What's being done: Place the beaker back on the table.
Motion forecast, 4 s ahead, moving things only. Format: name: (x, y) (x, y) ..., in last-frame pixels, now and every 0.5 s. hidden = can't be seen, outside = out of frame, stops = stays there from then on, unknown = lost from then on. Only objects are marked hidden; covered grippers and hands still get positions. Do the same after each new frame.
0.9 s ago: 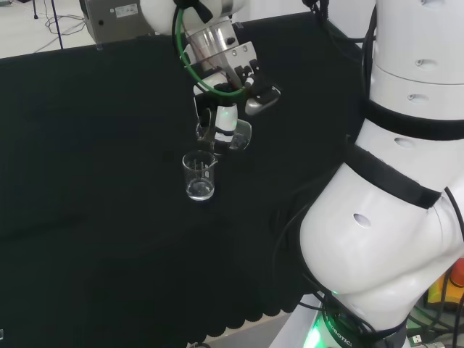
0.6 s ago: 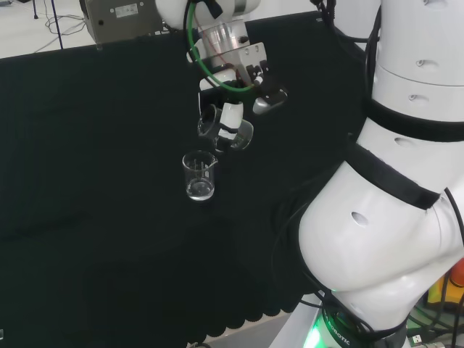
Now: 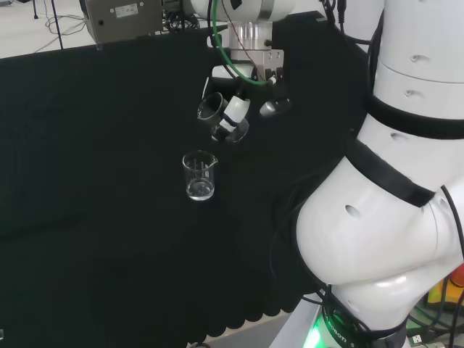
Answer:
clear glass beaker: (223, 118) (218, 120) (204, 120) (196, 126) (188, 132) stops
robot's hand: (208, 128) (204, 129) (190, 127) (179, 133) (173, 137) (173, 134) (174, 134) (174, 136) (173, 124)

